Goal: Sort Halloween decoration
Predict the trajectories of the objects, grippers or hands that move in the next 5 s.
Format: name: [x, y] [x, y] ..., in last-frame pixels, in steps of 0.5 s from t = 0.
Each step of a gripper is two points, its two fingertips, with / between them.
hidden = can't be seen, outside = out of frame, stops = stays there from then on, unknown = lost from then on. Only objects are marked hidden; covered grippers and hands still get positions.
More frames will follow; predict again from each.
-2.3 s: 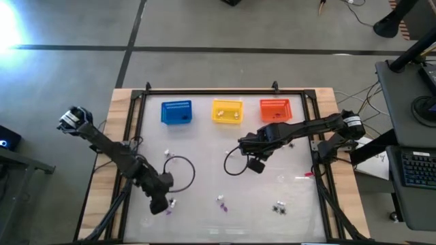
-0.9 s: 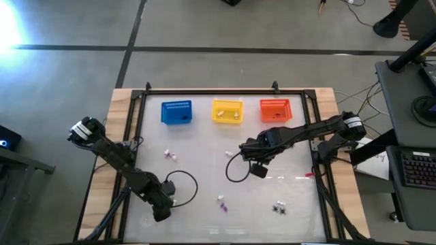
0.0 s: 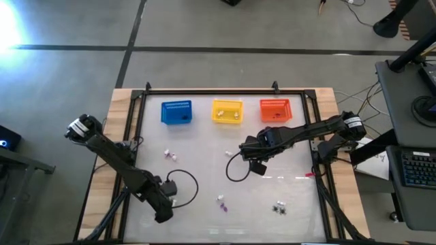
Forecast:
purple toy spider: hidden hidden hidden [193, 144] [194, 134] [195, 123] [194, 125] stops
robot's left gripper: [166, 205]/[166, 205] [178, 186]/[178, 186] [188, 160]/[188, 160] [191, 144]/[191, 144] [196, 126]/[196, 126] [193, 125]/[193, 125] [193, 126]/[193, 126] stops
robot's right gripper: [260, 154]/[260, 153] [253, 154]/[253, 154] [238, 156]/[238, 155] [226, 138]/[226, 138] [223, 132]/[223, 132] [223, 133]/[223, 133] [221, 134]/[222, 133] [221, 133]/[222, 132] stops

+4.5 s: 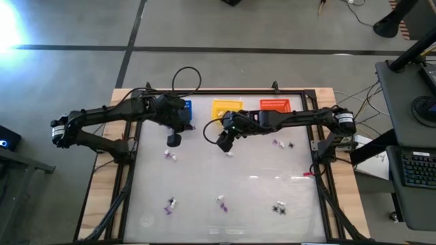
robot's left gripper: [192, 129]/[192, 129] [192, 129]/[192, 129] [194, 132]/[194, 132] [196, 133]/[196, 133] [198, 132]/[198, 132] [199, 130]/[199, 130] [198, 130]/[198, 130] [199, 129]/[199, 129] stops
robot's right gripper: [220, 135]/[224, 129] [219, 135]/[223, 130] [204, 134]/[206, 127] [200, 134]/[202, 128] [199, 133]/[201, 128] [200, 132]/[202, 128] [201, 131]/[203, 128] [201, 130]/[202, 128] stops

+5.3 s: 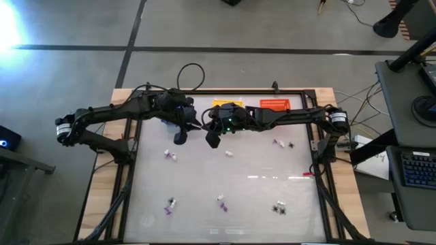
robot's left gripper: [201, 126]/[201, 129] [199, 122]/[199, 124] [193, 120]/[193, 122] [186, 121]/[186, 123] [185, 121]/[185, 123] [183, 116]/[184, 118] [183, 113]/[183, 116] [182, 113]/[182, 115] [182, 113]/[182, 115] [182, 112]/[182, 115] [179, 107]/[179, 110]
robot's right gripper: [203, 127]/[203, 127] [210, 129]/[210, 129] [237, 121]/[237, 121] [260, 110]/[260, 110] [274, 109]/[274, 109] [276, 111]/[279, 109] [279, 121]/[284, 118] [280, 138]/[285, 135] [279, 144]/[283, 141] [281, 147]/[283, 146] [279, 142]/[279, 141]

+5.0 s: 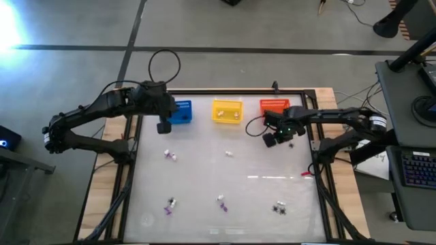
robot's right gripper: [279, 142]/[279, 141] [244, 116]/[244, 116] [239, 110]/[239, 110] [241, 114]/[246, 110] [259, 130]/[264, 125] [271, 162]/[277, 158] [280, 190]/[287, 186] [283, 210]/[289, 205] [282, 216]/[289, 212] [282, 214]/[287, 210] [283, 210]/[283, 210]

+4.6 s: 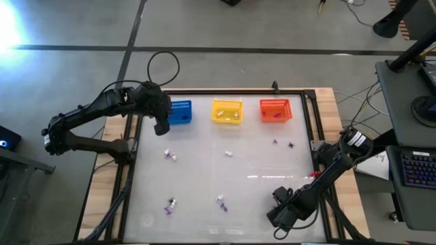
robot's left gripper: [173, 111]/[173, 113] [173, 111]/[173, 113] [175, 117]/[176, 119] [183, 128]/[183, 131] [197, 127]/[197, 129] [207, 127]/[206, 130] [210, 127]/[208, 129] [214, 124]/[212, 127] [214, 125]/[213, 125] [211, 125]/[211, 125] [193, 113]/[193, 113]
robot's right gripper: [282, 212]/[285, 210] [280, 211]/[281, 211] [259, 195]/[259, 195] [236, 163]/[236, 163] [216, 136]/[216, 135] [213, 128]/[213, 128] [213, 128]/[213, 128] [212, 128]/[213, 128] [212, 127]/[212, 127] [211, 129]/[214, 125] [219, 132]/[222, 127]

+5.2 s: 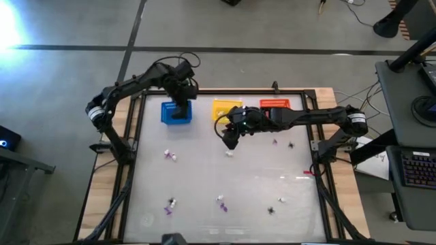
robot's left gripper: [189, 110]/[189, 110] [181, 109]/[181, 109] [179, 111]/[180, 112] [174, 112]/[175, 115] [169, 125]/[170, 127] [152, 149]/[154, 152] [156, 158]/[156, 162] [156, 181]/[157, 185] [161, 194]/[161, 199] [165, 201]/[165, 206] [164, 206]/[164, 210]
robot's right gripper: [223, 131]/[226, 127] [235, 124]/[239, 120] [238, 122]/[241, 118] [237, 124]/[240, 120] [237, 124]/[240, 119] [238, 122]/[241, 118] [241, 129]/[244, 125] [244, 140]/[248, 136] [243, 141]/[247, 138] stops

